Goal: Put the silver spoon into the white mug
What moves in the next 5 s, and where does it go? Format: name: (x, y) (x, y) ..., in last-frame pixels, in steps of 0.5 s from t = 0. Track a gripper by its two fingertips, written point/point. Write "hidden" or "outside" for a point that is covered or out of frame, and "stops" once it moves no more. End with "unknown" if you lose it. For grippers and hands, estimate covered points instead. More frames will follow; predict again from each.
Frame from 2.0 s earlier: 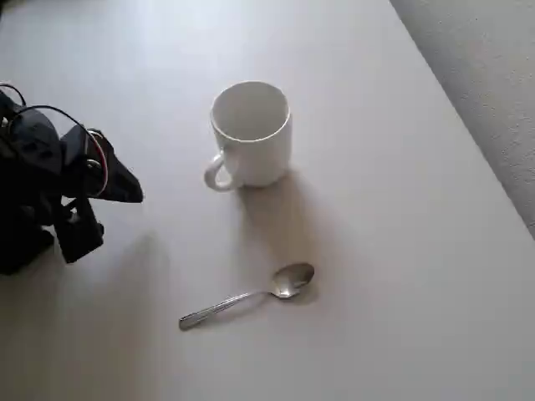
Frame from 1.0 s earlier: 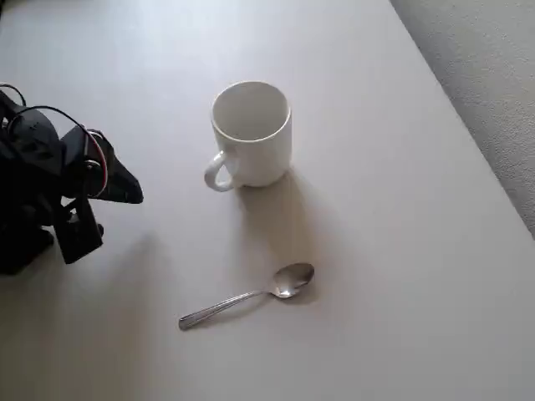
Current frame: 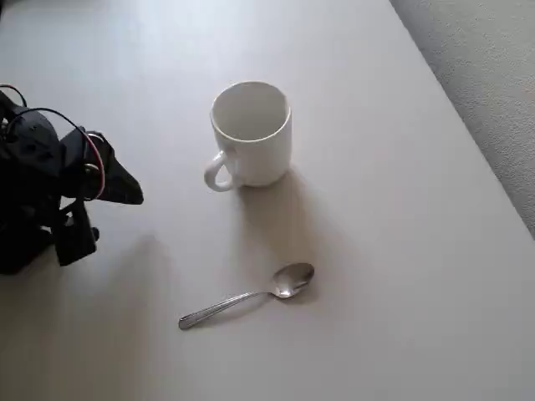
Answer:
silver spoon: (249, 296) (249, 296) (249, 296) (249, 296) (249, 296) (249, 296) (248, 297) (243, 301) (239, 263) (234, 197) (229, 132)
black robot gripper: (142, 200)/(139, 203) (169, 187)/(165, 190) (214, 227)/(210, 230) (265, 280)/(260, 283) (264, 289)/(254, 284) (263, 298)/(249, 285) (260, 305)/(244, 288) (252, 306)/(243, 297) (246, 265)/(240, 261) (242, 197)/(235, 194) (237, 129)/(230, 128)

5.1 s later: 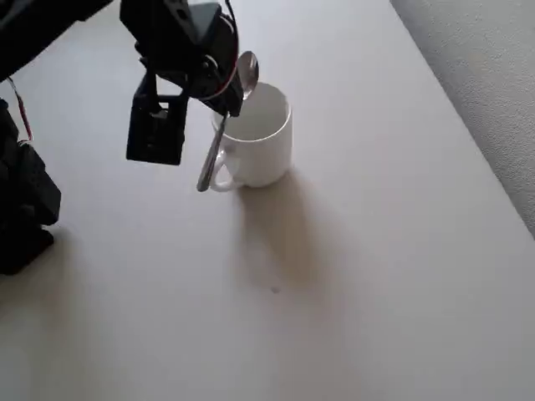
silver spoon: (228, 119) (234, 128) (239, 138) (242, 141) (245, 154) stops
black robot gripper: (237, 115)/(229, 114) (242, 126)/(234, 124) (247, 138)/(237, 134) (249, 132)/(231, 128) (242, 84)/(202, 93) (133, 101)/(130, 105) (145, 178)/(142, 181) (145, 190)/(142, 194) stops

